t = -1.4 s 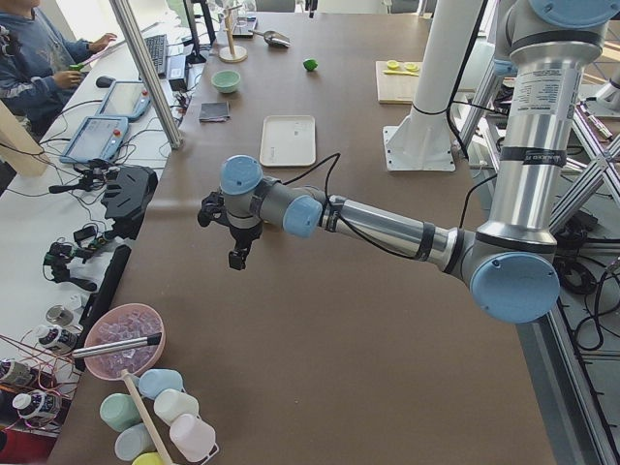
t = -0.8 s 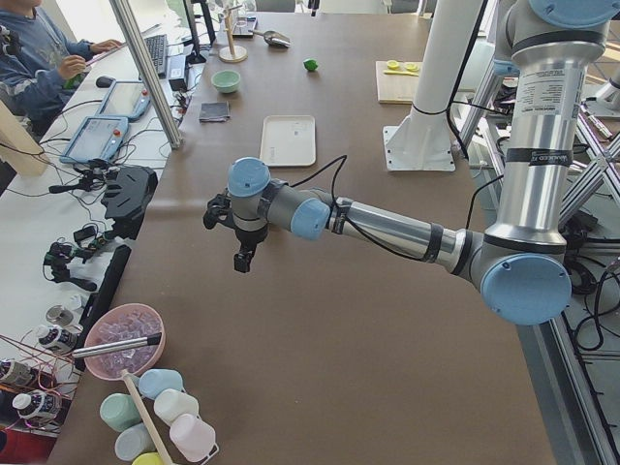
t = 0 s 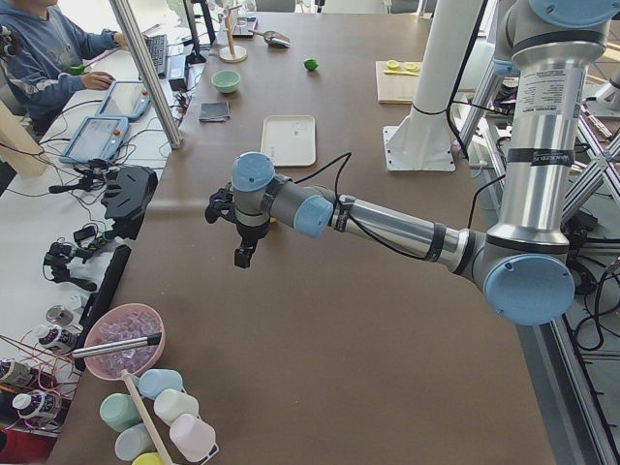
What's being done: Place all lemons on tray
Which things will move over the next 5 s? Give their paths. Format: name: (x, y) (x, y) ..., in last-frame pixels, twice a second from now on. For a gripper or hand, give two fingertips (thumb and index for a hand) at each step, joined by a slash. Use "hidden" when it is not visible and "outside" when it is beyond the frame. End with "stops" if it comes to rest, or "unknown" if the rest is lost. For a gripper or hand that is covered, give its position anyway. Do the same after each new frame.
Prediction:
yellow lemon: (267, 213) (267, 213) (267, 213) (267, 213) (267, 213) (267, 213) (267, 213) (269, 201) (273, 181) (278, 163) (283, 145)
left gripper: (237, 264)/(245, 267) (238, 253)/(246, 256) (240, 241)/(247, 244) (247, 223)/(254, 227) (256, 209)/(262, 213) (256, 213)/(263, 217) (257, 216)/(263, 221) (259, 205)/(265, 209) (264, 184)/(270, 189) (271, 166)/(275, 171) (278, 147)/(280, 153)
right gripper: (311, 16)/(314, 16) (310, 16)/(313, 16) (309, 16)/(312, 16) (304, 23)/(307, 22) (299, 35)/(302, 34) (298, 44)/(301, 43) (298, 52)/(301, 51) (299, 58)/(302, 57) (302, 61)/(305, 59) (306, 64)/(308, 61) (310, 68)/(312, 64)
hand on the right: (125, 44)/(132, 41) (126, 43)/(138, 40) (127, 43)/(145, 38) stops

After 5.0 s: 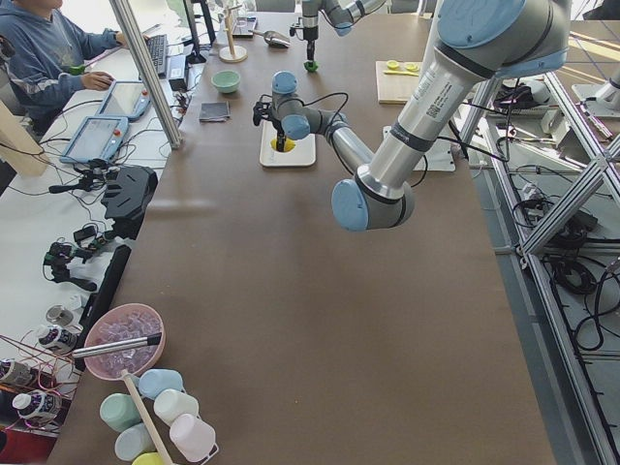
green lime-like lemon: (310, 65) hidden hidden hidden hidden hidden (287, 124) stops
left gripper: (278, 146)/(280, 152) (278, 149)/(280, 154) (279, 151)/(280, 157) (277, 154)/(278, 160) (272, 159)/(275, 164) (265, 177)/(269, 181) (256, 210)/(262, 212) (250, 257)/(257, 260) (247, 290)/(254, 293) (246, 307)/(253, 309) (245, 323)/(253, 324)
right gripper: (310, 68)/(312, 64) (302, 84)/(304, 80) (293, 100)/(296, 97) (288, 109)/(291, 107) (286, 111)/(289, 109) (285, 91)/(288, 89) (285, 52)/(288, 51) (296, 28)/(298, 28) (302, 15)/(305, 15) (305, 14)/(308, 14) (308, 13)/(311, 13)
hand on the right: (128, 43)/(148, 38) (96, 28)/(107, 23) (65, 13)/(66, 8) (54, 8)/(50, 3) (65, 14)/(62, 9) (91, 27)/(97, 21) (127, 43)/(146, 37) stops

